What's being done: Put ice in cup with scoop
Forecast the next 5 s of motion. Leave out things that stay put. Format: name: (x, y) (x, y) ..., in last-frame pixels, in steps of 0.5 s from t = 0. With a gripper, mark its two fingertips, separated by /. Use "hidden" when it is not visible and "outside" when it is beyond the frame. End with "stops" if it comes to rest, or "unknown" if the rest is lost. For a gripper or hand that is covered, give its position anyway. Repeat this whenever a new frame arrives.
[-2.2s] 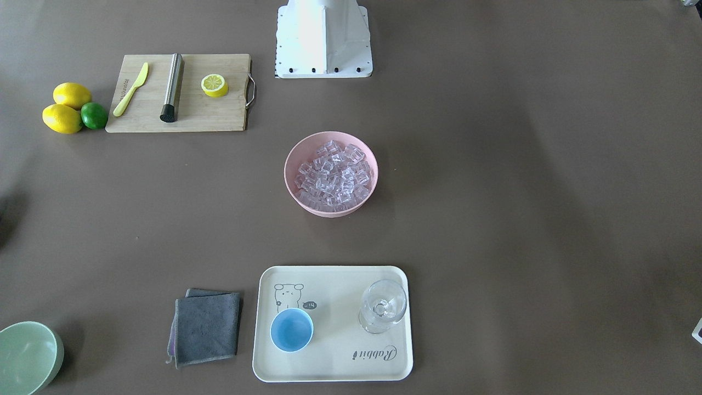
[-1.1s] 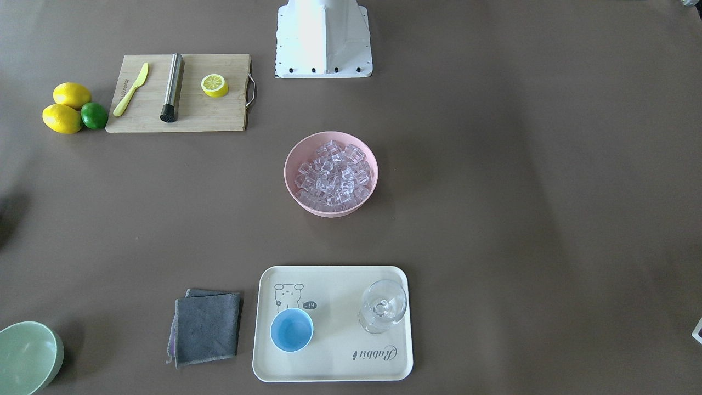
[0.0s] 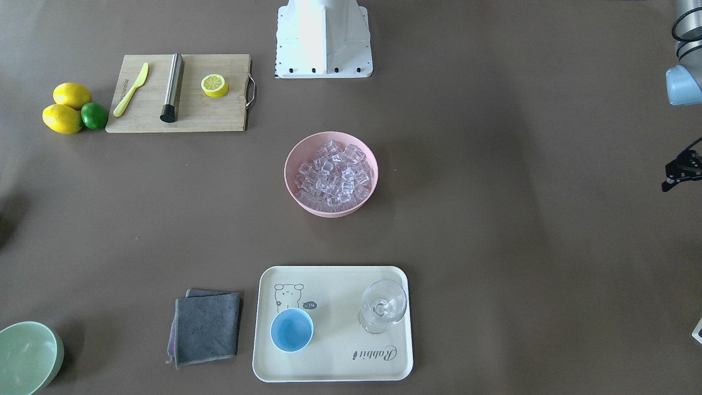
metal scoop: hidden hidden hidden hidden hidden hidden hidden (7, 220) (23, 221) (40, 221) (83, 214)
robot's left gripper: (673, 206)/(632, 190) (626, 216)/(589, 188) (529, 217)/(505, 183) (447, 211)/(436, 177) (398, 205)/(392, 174) (384, 206)/(377, 175) (384, 206)/(376, 175) (385, 207)/(377, 176) (379, 208)/(368, 177) stops
robot's right gripper: outside outside outside outside outside (1, 174)/outside (1, 170)/outside outside outside (6, 175)/outside (58, 156)/(46, 163)

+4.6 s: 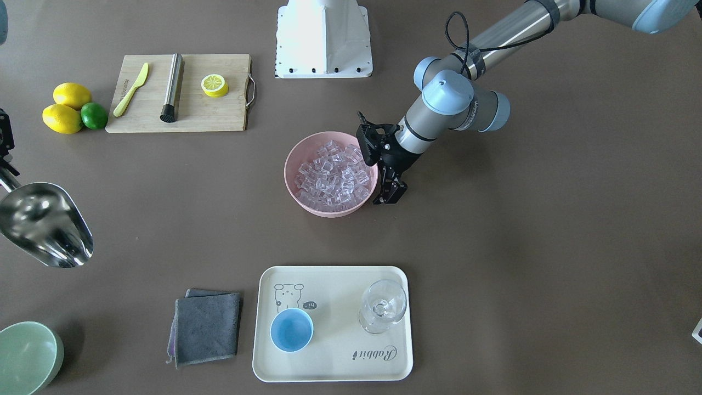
metal scoop: (43, 222) (94, 212) (141, 198) (184, 178) (216, 161) (241, 145) (259, 144) (274, 149) (290, 157) (311, 164) (316, 171)
clear ice cubes: (331, 176) (331, 176) (331, 176) (331, 176) (331, 176) (331, 176) (331, 176) (331, 176) (331, 176) (341, 181) (346, 183)
robot's right gripper: (16, 174)/(4, 182) (65, 153)/(53, 160) (92, 162)/(82, 170) (126, 154)/(119, 162) (150, 135)/(145, 144) (178, 117)/(174, 126) (198, 112)/(195, 121) (221, 119)/(219, 127) (241, 128)/(239, 137) (262, 143)/(260, 151) (258, 153)/(258, 161)

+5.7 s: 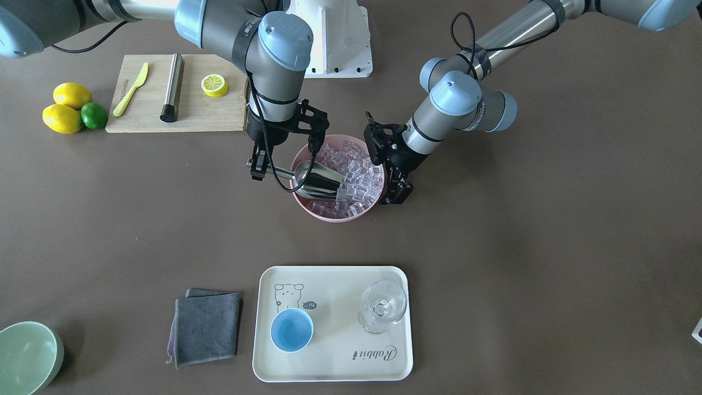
metal scoop: (317, 180) (324, 178) (327, 178) (328, 178) (329, 178) (294, 209) (249, 248) (240, 278) (245, 300) (250, 288) (250, 285)
clear ice cubes: (350, 184) (352, 186) (350, 186) (348, 186) (345, 185) (310, 219) (266, 261) (255, 294) (260, 316) (265, 302) (267, 300)
robot's left gripper: (379, 206)/(370, 176) (379, 206)/(370, 175) (379, 206)/(370, 175) (380, 207)/(371, 176) (384, 208)/(374, 177) (382, 207)/(373, 176) (383, 206)/(374, 175) (411, 201)/(401, 168) (443, 201)/(429, 167) (499, 200)/(475, 166) (593, 204)/(556, 174)
robot's right gripper: (259, 171)/(257, 178) (270, 170)/(268, 177) (275, 167)/(272, 174) (275, 167)/(271, 174) (277, 163)/(273, 169) (256, 174)/(251, 181) (206, 207)/(198, 214) (198, 239)/(189, 246) (201, 251)/(192, 258) (199, 237)/(191, 245) (194, 232)/(186, 241)

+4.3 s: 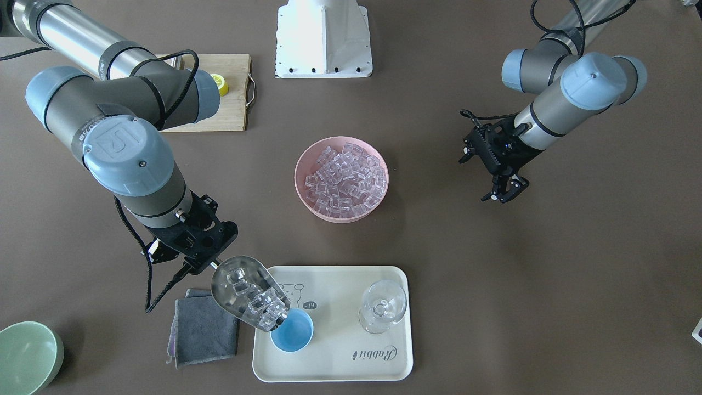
metal scoop: (249, 291) (251, 284) (249, 287) (248, 292) (247, 297) (246, 301) (209, 292) (134, 269) (62, 245) (10, 220) (6, 217)
clear ice cubes: (263, 306) (267, 298) (268, 303) (272, 311) (276, 318) (286, 328) (293, 334) stops
robot's left gripper: (479, 200)/(459, 166) (560, 203)/(527, 171) (669, 199)/(624, 175) outside outside outside outside outside outside stops
robot's right gripper: (199, 242)/(190, 249) (196, 233)/(188, 241) (193, 236)/(185, 245) (189, 243)/(181, 251) (184, 247)/(176, 256) (181, 251)/(173, 261) (179, 253)/(171, 263) (146, 224)/(136, 232) (51, 177)/(39, 181) (15, 166)/(4, 167) outside

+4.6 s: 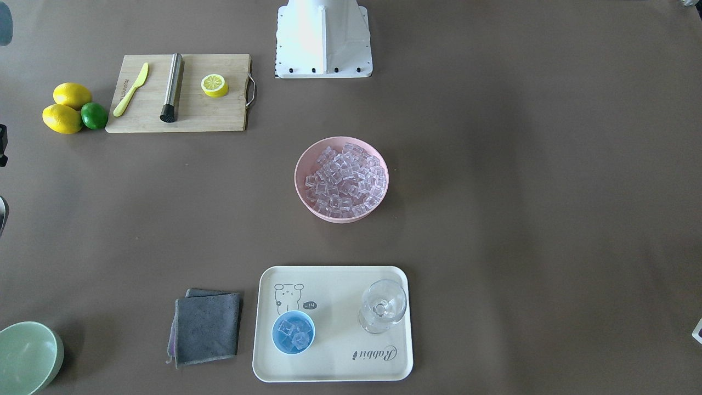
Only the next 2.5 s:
metal scoop: (0, 215) (8, 217) (16, 219) stops
robot's right gripper: (6, 164)/outside outside outside outside outside outside

